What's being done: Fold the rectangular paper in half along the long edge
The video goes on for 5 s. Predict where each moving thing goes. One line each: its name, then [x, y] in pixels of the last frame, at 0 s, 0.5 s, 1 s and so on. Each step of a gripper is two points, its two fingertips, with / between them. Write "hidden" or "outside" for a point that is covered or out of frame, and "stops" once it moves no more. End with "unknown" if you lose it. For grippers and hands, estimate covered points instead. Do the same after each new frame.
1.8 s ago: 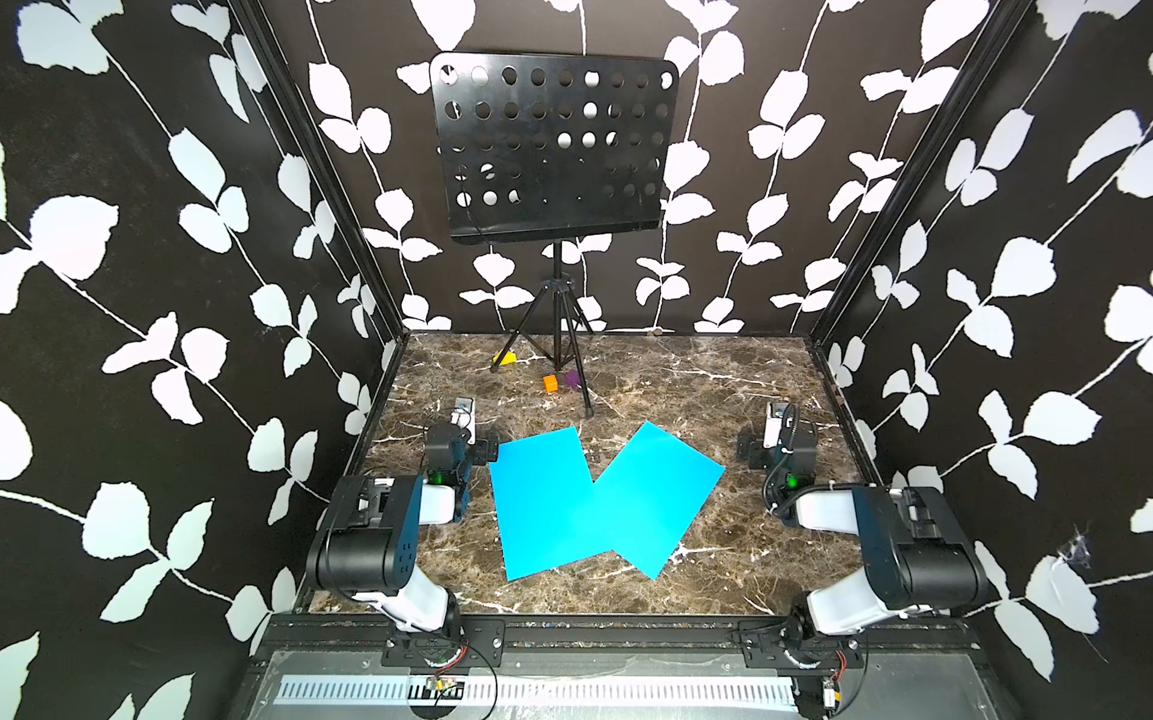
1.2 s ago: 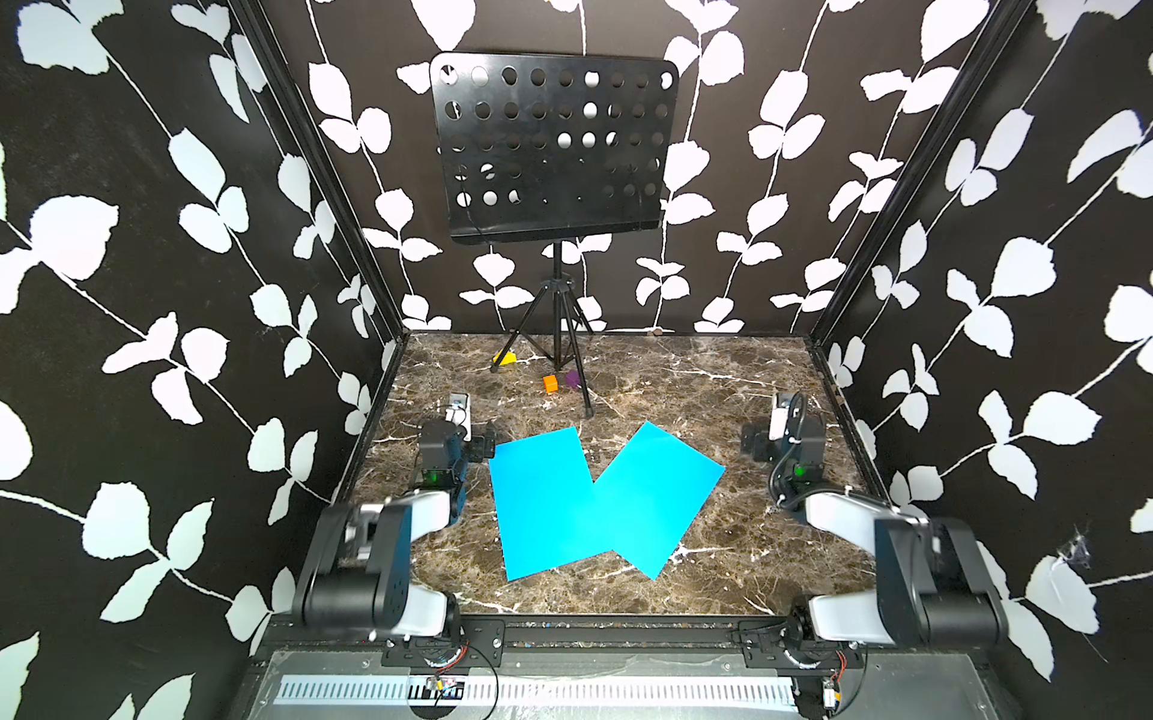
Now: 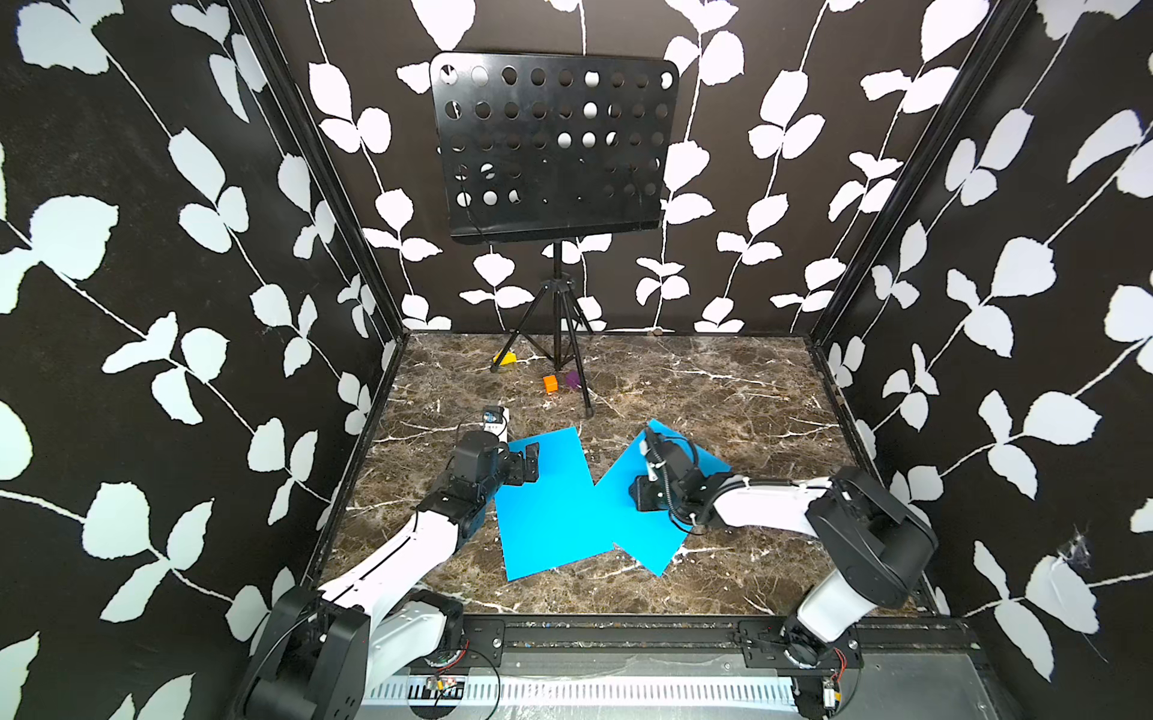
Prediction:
blue paper sheet: [550, 502] [550, 502] [550, 502] [555, 501] [583, 494] [603, 491] stops
blue paper sheet: [656, 495] [726, 474] [742, 475] stops
robot's left gripper: [495, 442]/[536, 446] [493, 445]/[535, 446] [471, 486]/[511, 469] [494, 498]/[527, 484] [532, 484]/[564, 474] [560, 478]/[589, 472] [564, 475]/[590, 470] [569, 470]/[596, 465] [550, 472]/[589, 466] [552, 479]/[584, 475] [564, 490]/[583, 488]
robot's right gripper: [631, 490]/[641, 490] [706, 457]/[719, 464] [655, 440]/[684, 444] [603, 470]/[633, 468] [626, 473]/[656, 474] [640, 479]/[669, 483] [636, 483]/[665, 488] [639, 490]/[670, 492] [633, 517]/[662, 516] [613, 528]/[642, 522] [634, 445]/[664, 444]

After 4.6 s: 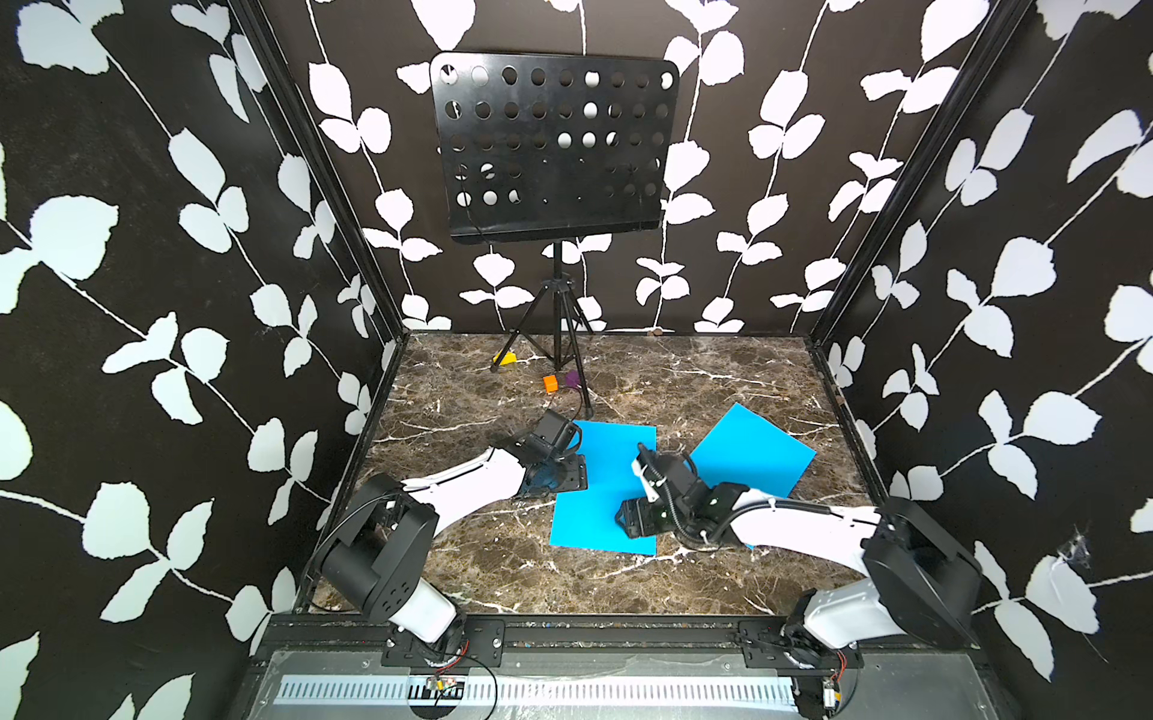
blue paper sheet: [609, 488] [609, 488] [609, 488] [609, 487] [610, 485] [611, 487] [610, 488] [614, 485] [618, 481] [622, 476] [623, 461]
robot's left gripper: [556, 481]/[586, 477] [562, 493]/[580, 491] [561, 496]/[578, 494] [561, 496]/[578, 494] [563, 493]/[580, 491] [565, 491]/[582, 489] [566, 491]/[583, 489] [555, 490]/[590, 486] [557, 485]/[594, 479] [558, 465]/[589, 458] [575, 447]/[594, 432]
robot's right gripper: [617, 518]/[647, 513] [634, 439]/[665, 438] [632, 421]/[664, 421] [625, 424]/[654, 425] [621, 435]/[647, 437] [614, 457]/[642, 462] [623, 479]/[643, 485] [643, 484]/[643, 484] [640, 472]/[640, 472] [639, 450]/[639, 450] [643, 426]/[643, 426]

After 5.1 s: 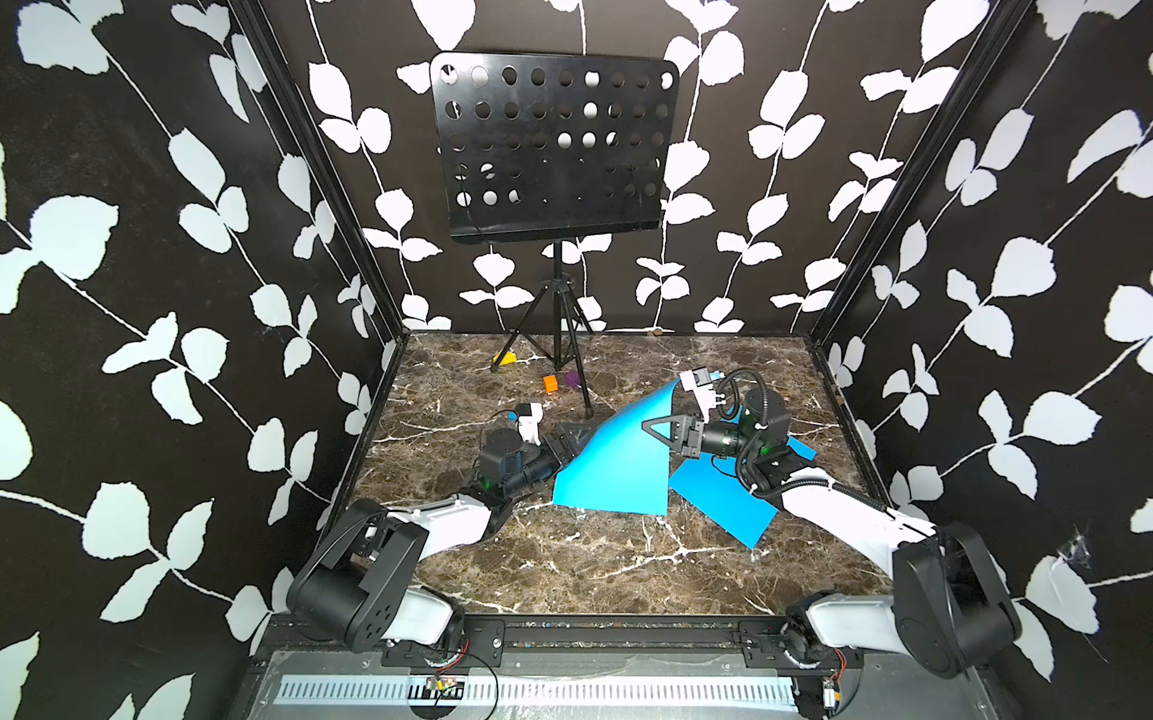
blue paper sheet: [623, 457] [626, 456] [627, 464] [627, 466] [627, 473] [629, 490] [631, 506] [628, 519] stops
robot's left gripper: [579, 446]/[595, 429] [585, 442]/[592, 424] [587, 438]/[594, 424] [587, 439]/[591, 434] [589, 442]/[589, 442] [588, 452]/[588, 452] [598, 482]/[598, 482] [596, 495]/[596, 495] [593, 500]/[593, 500] stops
robot's right gripper: [643, 426]/[643, 426] [650, 424]/[650, 424] [654, 437]/[655, 437] [656, 436]/[656, 436] [655, 432]/[658, 434] [660, 429]/[667, 436] [664, 460]/[671, 467] [669, 480]/[677, 487] [661, 487]/[673, 497] stops

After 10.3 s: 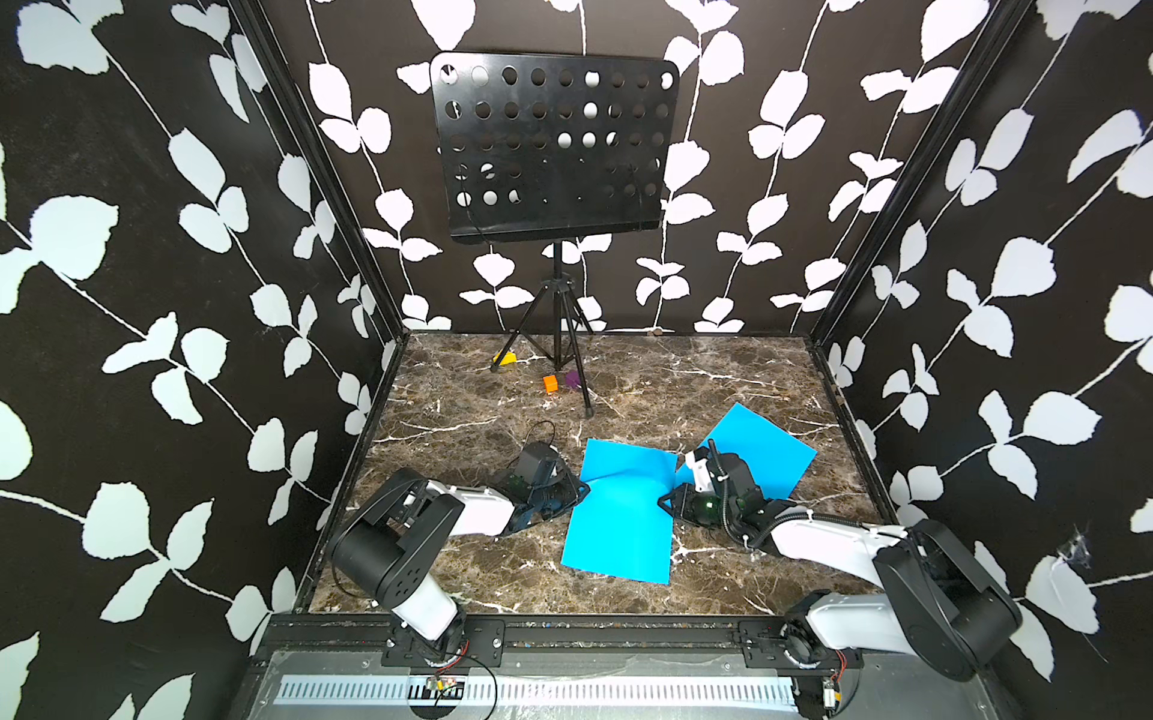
robot's left gripper: [584, 494]/[589, 491] [583, 494]/[586, 492] [560, 494]/[587, 481] [582, 492]/[588, 491] [593, 503]/[594, 502] [594, 502]/[595, 502] [597, 500]/[598, 500] [598, 499]/[600, 499] [601, 499]/[603, 498] [583, 503]/[599, 499] [576, 511]/[583, 508]
robot's right gripper: [658, 502]/[663, 504] [657, 502]/[660, 504] [660, 509]/[661, 509] [660, 510]/[661, 511] [655, 504]/[665, 509] [655, 485]/[671, 495] [666, 489]/[667, 489] [658, 492]/[660, 492] [625, 497]/[626, 497] stops

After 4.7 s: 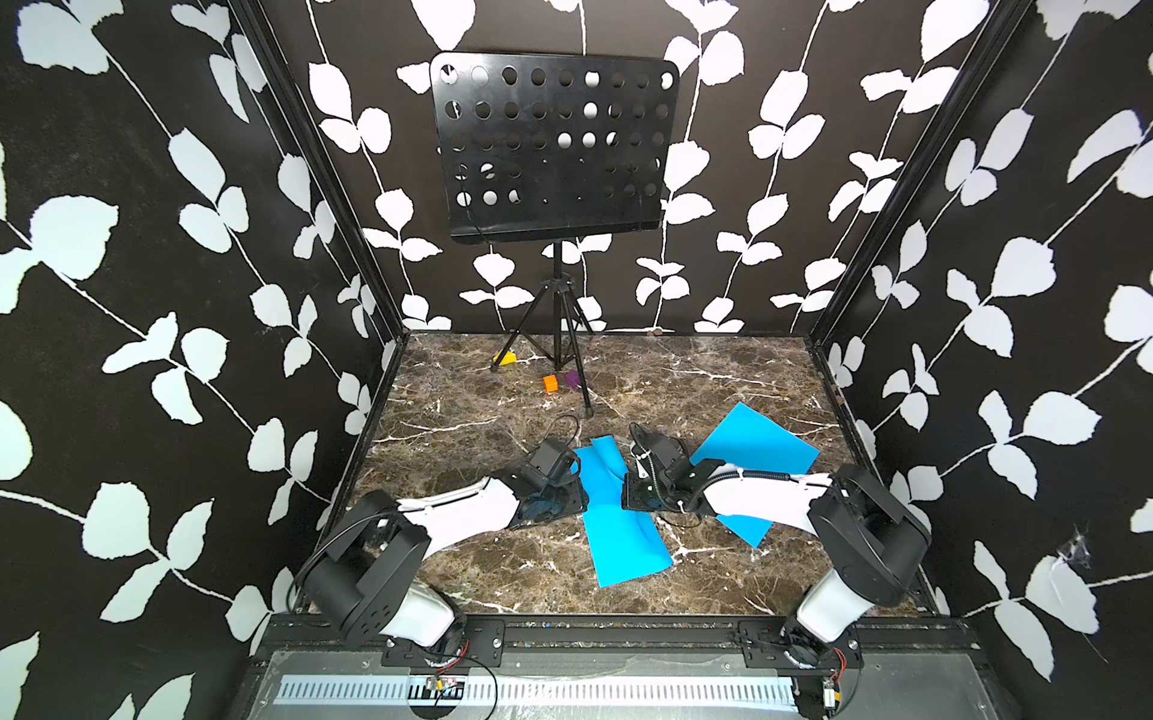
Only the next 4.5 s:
robot's left gripper: [570, 505]/[588, 500] [584, 510]/[586, 509] [594, 506]/[594, 506] [596, 505]/[596, 505] [596, 504]/[596, 504] [596, 504]/[597, 504] [596, 504]/[597, 503] [589, 506]/[594, 503] [576, 505]/[591, 498] [594, 492]/[603, 488]

